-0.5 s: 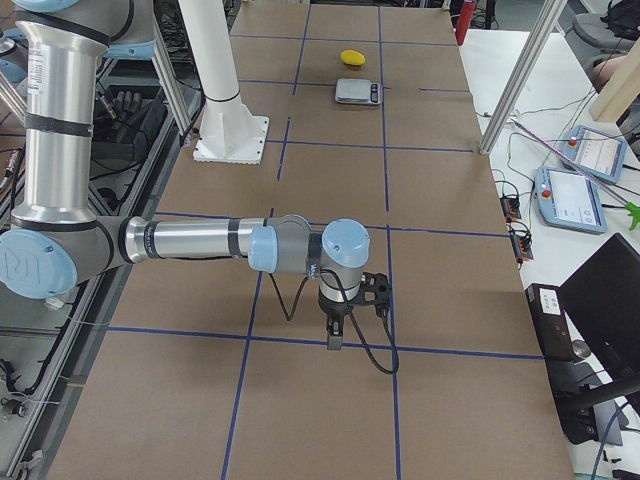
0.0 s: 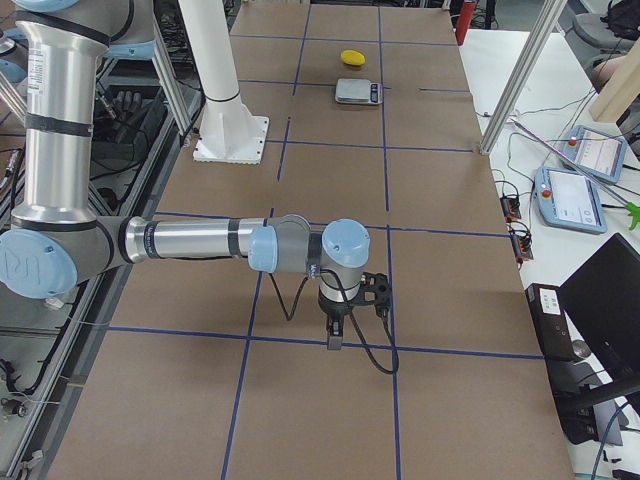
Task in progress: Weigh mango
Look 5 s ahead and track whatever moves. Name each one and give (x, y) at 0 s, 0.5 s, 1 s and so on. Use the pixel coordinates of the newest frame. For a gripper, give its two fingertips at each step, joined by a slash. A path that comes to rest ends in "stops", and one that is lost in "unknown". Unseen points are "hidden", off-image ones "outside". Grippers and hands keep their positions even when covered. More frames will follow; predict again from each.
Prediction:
robot's left gripper: outside/(373, 0) outside/(370, 1) outside/(369, 7) (371, 16)/(365, 25) (363, 42)/(359, 51) (358, 52)/(354, 61) (354, 58)/(349, 67) (353, 59)/(349, 68) (353, 59)/(350, 66) (361, 49)/(360, 56) (354, 79)/(355, 87)
robot's right gripper: (332, 311)/(332, 346) (333, 313)/(332, 348) (338, 318)/(338, 355) stops

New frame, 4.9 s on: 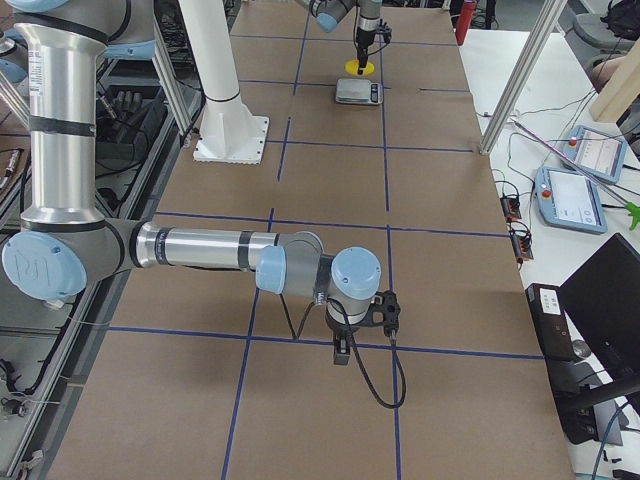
yellow mango: (360, 67) (358, 74) (357, 80) stops
robot's left gripper: (357, 71)/(358, 78) (352, 85)/(353, 93) (354, 84)/(355, 93) (354, 83)/(356, 93) (368, 61)/(371, 71) (385, 19)/(384, 30) outside outside stops

